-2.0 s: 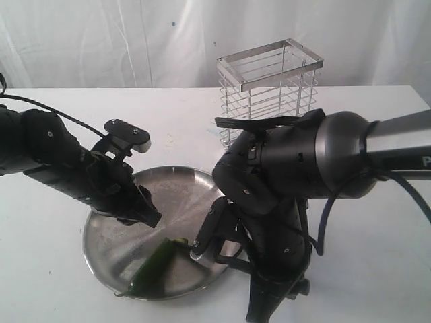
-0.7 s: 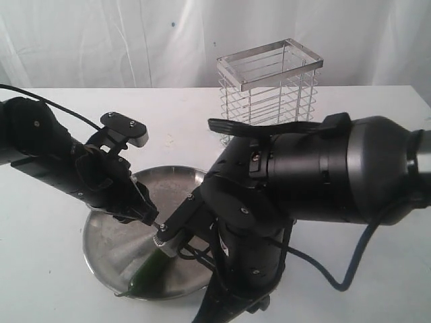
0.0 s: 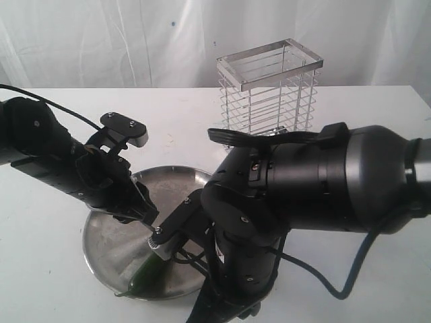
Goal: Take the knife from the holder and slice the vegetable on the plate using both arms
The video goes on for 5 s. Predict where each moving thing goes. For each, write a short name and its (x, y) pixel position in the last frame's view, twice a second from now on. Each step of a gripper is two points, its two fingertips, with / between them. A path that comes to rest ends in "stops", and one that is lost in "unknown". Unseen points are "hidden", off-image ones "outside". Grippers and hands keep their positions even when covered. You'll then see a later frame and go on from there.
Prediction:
black knife: (201, 261) (199, 261) (198, 261) (197, 261) (197, 261) (198, 262) (199, 264) (203, 268) (208, 272) (213, 276) (211, 276)
green cucumber: (152, 267) (152, 267) (152, 267) (152, 267) (152, 267) (152, 267) (155, 268) (158, 271) (161, 274) (165, 277) (163, 278)
round steel plate: (163, 232) (163, 232) (163, 232) (163, 232) (163, 232) (163, 232) (163, 232) (163, 234) (164, 237) (165, 240) (164, 241)
robot's left gripper: (137, 204)/(161, 214) (137, 204)/(161, 215) (137, 205)/(161, 215) (148, 209)/(150, 210) (149, 207)/(151, 207) (149, 211)/(151, 212) (154, 220)/(156, 220) (163, 202)/(165, 203) (159, 219)/(161, 220) (160, 229)/(162, 230) (143, 248)/(166, 264)
robot's right gripper: (233, 309)/(243, 295) (230, 313)/(240, 300) (228, 310)/(238, 297) (228, 309)/(239, 297) (228, 309)/(239, 297) (228, 309)/(239, 297) (228, 309)/(239, 297) (233, 312)/(243, 299) (233, 312)/(243, 299) outside/(265, 316) outside/(255, 312)

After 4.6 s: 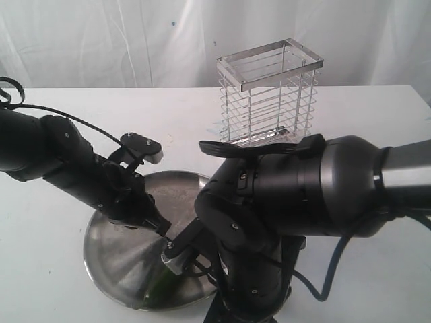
black knife: (214, 277) (210, 275) (206, 274) (209, 276) (214, 280) (203, 273) (195, 264) stops
green cucumber: (166, 278) (162, 278) (158, 277) (151, 273) (144, 269) (135, 266) (131, 264) stops
round steel plate: (165, 240) (164, 241) (163, 242) (160, 238) (157, 234) stops
robot's left gripper: (161, 225)/(163, 226) (144, 256)/(169, 273) (153, 269)/(177, 290) (151, 262)/(176, 281) (141, 251)/(168, 265) (139, 248)/(166, 261) (138, 248)/(165, 263) (114, 205)/(141, 219) (116, 211)/(143, 222) (118, 213)/(145, 223) (125, 222)/(151, 234)
robot's right gripper: outside/(264, 318) outside/(254, 312) outside/(252, 311) outside/(254, 312) outside/(266, 316) outside/(259, 311) (238, 318)/(246, 304) stops

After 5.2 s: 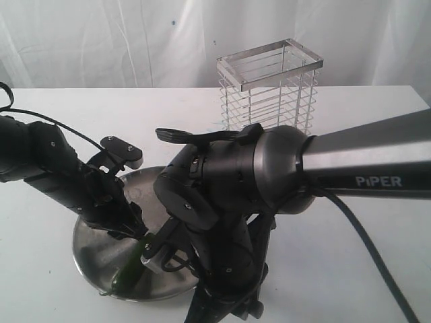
black knife: (197, 264) (196, 263) (189, 261) (182, 258) (176, 256) (175, 254) (174, 252) (174, 250) (178, 250) (179, 250) (181, 250)
green cucumber: (132, 265) (130, 265) (127, 264) (123, 262) stops
robot's left gripper: (124, 218)/(150, 232) (125, 208)/(151, 222) (125, 215)/(152, 228) (124, 215)/(151, 228) (124, 215)/(151, 228) (125, 216)/(152, 229) (118, 216)/(146, 228) (106, 220)/(134, 230) (100, 235)/(129, 245) (104, 235)/(134, 243) (111, 254)/(140, 263)
robot's right gripper: (239, 318)/(248, 304) (241, 313)/(249, 298) (236, 314)/(245, 300) (215, 302)/(223, 288) (216, 306)/(224, 292) (222, 300)/(230, 286) (228, 294)/(235, 280) (222, 293)/(229, 279) (229, 289)/(236, 274) (230, 289)/(236, 274) (233, 289)/(239, 275)

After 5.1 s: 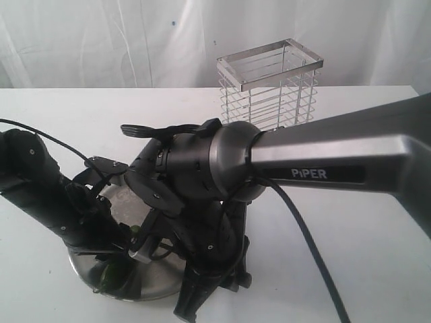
black knife: (182, 250) (188, 252) (191, 253) (187, 250) (176, 243) (166, 246) (164, 249) (163, 250) (163, 251) (164, 251) (167, 247)
green cucumber: (121, 260) (122, 259) (122, 259) (121, 259) (121, 260) (116, 261) (114, 263) (112, 264) (112, 264) (112, 264) (115, 263)
robot's left gripper: (111, 254)/(141, 263) (113, 251)/(142, 261) (114, 249)/(143, 258) (110, 231)/(139, 243) (110, 232)/(139, 243) (110, 229)/(139, 240) (84, 211)/(116, 214) (70, 206)/(103, 204) (88, 209)/(120, 209) (90, 226)/(121, 226) (94, 231)/(125, 230)
robot's right gripper: (233, 289)/(239, 275) (240, 292)/(245, 277) (243, 290)/(248, 275) (240, 286)/(245, 271) (227, 275)/(233, 261) (215, 278)/(220, 264) (214, 278)/(219, 264) (210, 277)/(215, 263) (213, 276)/(218, 262) (214, 276)/(219, 262) (218, 272)/(222, 258)

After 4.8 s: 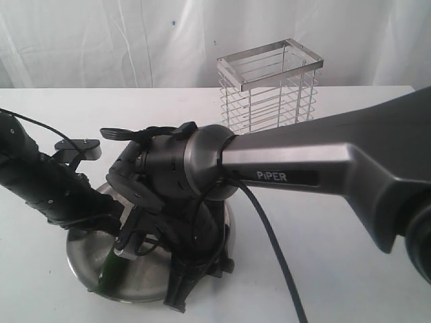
black knife: (166, 249) (169, 243) (174, 243) (185, 250) (188, 247) (182, 245) (174, 244) (173, 243) (179, 244) (186, 246) (201, 247)
green cucumber: (114, 264) (116, 263) (120, 262) (128, 263) (132, 263) (127, 264) (121, 265) (121, 264) (123, 264) (124, 264) (117, 269)
round steel plate: (149, 234) (149, 234) (149, 236) (148, 242) (147, 244) (147, 244) (147, 244) (147, 244) (148, 242) (148, 243) (148, 246)
round cucumber slice: hidden hidden hidden (138, 232) (140, 231) (134, 232) (126, 234) (127, 233) (134, 231) (140, 233) (148, 236)
robot's left gripper: (94, 232)/(125, 232) (93, 231)/(124, 231) (88, 226)/(120, 227) (92, 237)/(124, 239) (92, 236)/(124, 238) (93, 236)/(125, 238) (94, 227)/(126, 228) (94, 229)/(126, 231) (94, 231)/(126, 232) (101, 229)/(132, 231) (104, 226)/(136, 228)
robot's right gripper: (216, 275)/(221, 261) (219, 268)/(223, 254) (226, 253)/(230, 239) (241, 285)/(245, 270) (244, 269)/(247, 255) (245, 267)/(248, 252) (231, 265)/(233, 251) (229, 265)/(231, 251) (229, 265)/(231, 251) (241, 264)/(243, 250) (254, 271)/(255, 256)

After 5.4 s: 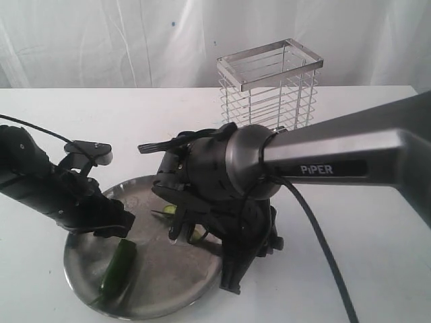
black knife: (216, 229) (181, 221) (162, 227) (162, 231) (162, 235) stops
robot's left gripper: (104, 226)/(135, 229) (79, 163)/(112, 164) (70, 166)/(104, 166) (65, 162)/(100, 163) (55, 172)/(65, 173) (45, 176)/(48, 176) stops
robot's right gripper: (268, 250)/(271, 236) (226, 253)/(232, 241) (202, 259)/(208, 247) (181, 249)/(196, 224) (170, 198)/(171, 197) (179, 139)/(179, 139) (214, 116)/(214, 116) (393, 197)/(393, 197) outside outside outside

